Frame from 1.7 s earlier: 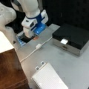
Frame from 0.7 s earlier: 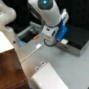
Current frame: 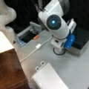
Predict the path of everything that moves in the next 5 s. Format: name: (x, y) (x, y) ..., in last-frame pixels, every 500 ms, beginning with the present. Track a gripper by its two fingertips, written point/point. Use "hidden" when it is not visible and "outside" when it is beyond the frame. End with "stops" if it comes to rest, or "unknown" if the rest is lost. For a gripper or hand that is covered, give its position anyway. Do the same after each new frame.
black jewelry box lid: (73, 34) (73, 34) (73, 34) (73, 34) (73, 34) (73, 34) (73, 34) (73, 34) (73, 34) (73, 32) (74, 29)
gripper: (64, 44)/(71, 34) (62, 47)/(68, 37) (58, 49)/(64, 39) (58, 48)/(63, 39) (59, 47)/(64, 38) (61, 46)/(66, 37) (63, 44)/(66, 38) (64, 40)/(65, 39) (65, 40)/(65, 39) (65, 39)/(66, 38) (67, 31)/(68, 30)

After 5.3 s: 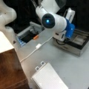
black jewelry box lid: (74, 27) (75, 24) (76, 22) (77, 21) (79, 20) (80, 19) (81, 18) (82, 17) stops
gripper: (69, 28)/(70, 26) (72, 21)/(72, 20) (74, 17)/(75, 16) (77, 15)/(78, 13) (79, 12)/(79, 11) (80, 11)/(80, 9) (81, 15)/(83, 7) (81, 17)/(84, 6) (82, 14)/(85, 2) (81, 11)/outside (73, 14)/(78, 2)

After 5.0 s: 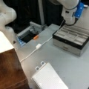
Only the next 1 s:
gripper: (73, 14)/(78, 2) (66, 22)/(71, 11) (59, 29)/(66, 19)

